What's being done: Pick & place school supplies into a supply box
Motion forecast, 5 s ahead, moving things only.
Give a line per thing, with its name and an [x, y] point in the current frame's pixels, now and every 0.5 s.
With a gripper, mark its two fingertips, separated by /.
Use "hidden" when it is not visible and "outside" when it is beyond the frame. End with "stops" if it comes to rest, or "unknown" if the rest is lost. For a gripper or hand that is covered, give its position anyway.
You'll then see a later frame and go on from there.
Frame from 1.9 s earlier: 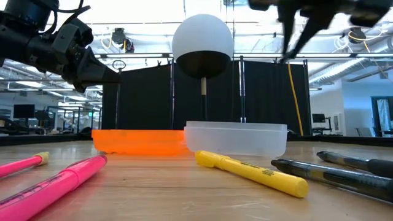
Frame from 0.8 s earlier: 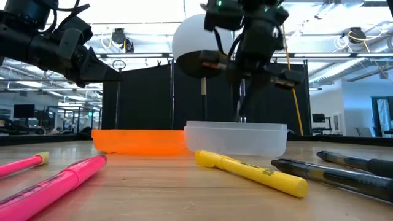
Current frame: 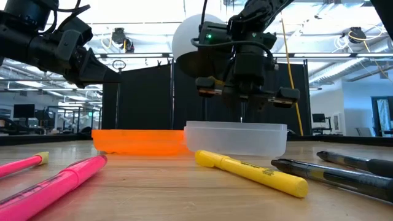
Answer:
robot's left gripper: [124, 79]/[124, 78] [124, 79]/[124, 77] [124, 79]/[124, 77] [122, 85]/[122, 83] [122, 85]/[122, 83] [123, 80]/[124, 77] [97, 67]/[99, 65] [52, 95]/[50, 92] [82, 119]/[76, 118] [86, 113]/[85, 110] [50, 103]/[58, 100]
robot's right gripper: [241, 139]/[237, 139] [241, 123]/[233, 121] [227, 68]/[223, 68] outside [295, 32]/[295, 32] [295, 59]/[295, 59] [304, 55]/[304, 55] [308, 48]/[308, 48] [308, 49]/[308, 49] [307, 28]/[307, 28] [307, 32]/[307, 32]

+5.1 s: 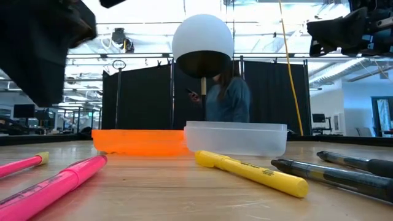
pink pen with yellow end: [22, 165] [22, 165] [22, 165] [22, 165] [22, 165] [22, 164] [23, 163] [65, 135] [165, 67] hidden hidden
robot's left gripper: [56, 103]/[64, 100] [40, 107]/[49, 104] [35, 119]/[63, 113] [4, 166]/[49, 162] [29, 178]/[67, 178] [27, 184]/[66, 183] [48, 185]/[53, 185] [113, 132]/[116, 131] [201, 56]/[203, 55] [220, 94]/[222, 93] [223, 123]/[225, 122]

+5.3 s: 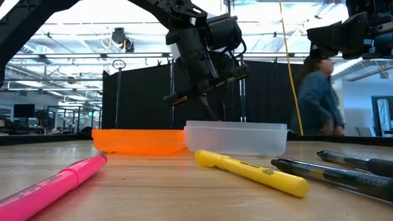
robot's left gripper: [219, 125]/[226, 122] [220, 124]/[232, 119] [213, 112]/[222, 107] [215, 25]/[215, 24] [293, 66]/[294, 66] [286, 108]/[286, 108] [276, 131]/[276, 131] [305, 74]/[305, 74] [190, 2]/[190, 2] [149, 35]/[149, 35] [136, 41]/[136, 41]
robot's right gripper: [307, 39]/[307, 39] [307, 39]/[307, 39] [307, 39]/[307, 39] [307, 48]/[307, 48] [305, 54]/[305, 54] [303, 55]/[303, 55] [303, 57]/[303, 57] [305, 65]/[305, 65] [303, 54]/[303, 54] [301, 39]/[301, 39] [296, 39]/[296, 39]

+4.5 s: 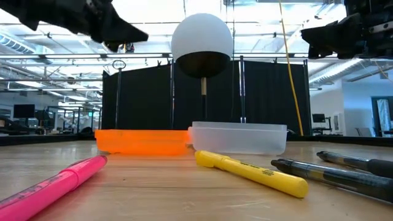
black pen: [358, 163] [358, 163] [358, 163] [358, 163] [358, 163] [358, 163] [358, 163] [358, 163] [344, 162] [325, 130] [303, 77]
robot's left gripper: [149, 35]/[149, 35] [136, 41]/[136, 41] [137, 42]/[137, 42] [135, 61]/[134, 59] [131, 70]/[131, 68] [135, 68]/[135, 68] [136, 73]/[137, 73] [135, 76]/[136, 75] [134, 80]/[134, 80] [131, 85]/[132, 85] [130, 87]/[131, 87]
robot's right gripper: [301, 39]/[301, 39] [296, 39]/[296, 39] [292, 50]/[292, 50] [323, 2]/[323, 2] [340, 57]/[341, 58] [339, 92]/[345, 95] [340, 127]/[371, 136] [368, 186]/outside outside [372, 191]/[374, 192] [291, 78]/[293, 80]

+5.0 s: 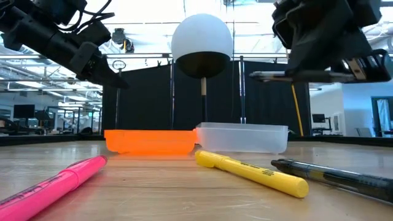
black pen: [303, 77] [241, 103] [245, 119] [250, 136] [251, 139] stops
robot's left gripper: [130, 87]/[131, 87] [130, 88]/[130, 88] [129, 89]/[129, 89] [129, 90]/[129, 89] [128, 90]/[129, 90] [126, 94]/[127, 94] [124, 97]/[124, 96] [130, 82]/[129, 82] [131, 79]/[131, 78] [122, 47]/[122, 47] outside
robot's right gripper: [291, 78]/[293, 80] [239, 104]/[240, 105] [253, 126]/[255, 126] [248, 129]/[256, 134] [243, 120]/[251, 127] [250, 86]/[253, 91] [283, 84]/[283, 84] [287, 62]/[287, 62] [303, 21]/[303, 21] [318, 21]/[318, 21] [333, 8]/[333, 8]

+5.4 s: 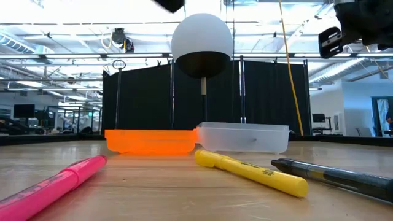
pink highlighter: [50, 190] [50, 190] [50, 190] [50, 190] [50, 190] [81, 145] [111, 100] [162, 77] [212, 93] [224, 115] hidden
robot's left gripper: outside [154, 49]/[128, 48] [156, 102]/[73, 124] [131, 143]/[47, 168] [105, 207]/outside [71, 219]/outside [101, 120]/[93, 122] [178, 67]/[175, 68] [221, 84]/[218, 86] [227, 117]/[224, 118] [225, 127]/[222, 129]
robot's right gripper: [333, 8]/[333, 8] [333, 12]/[333, 12] [333, 12]/[333, 12] [333, 12]/[333, 12] [332, 18]/[332, 18] [332, 18]/[332, 18] [332, 21]/[332, 21] [331, 27]/[331, 27] [331, 28]/[331, 28] [321, 37]/[321, 37] [321, 38]/[321, 38]

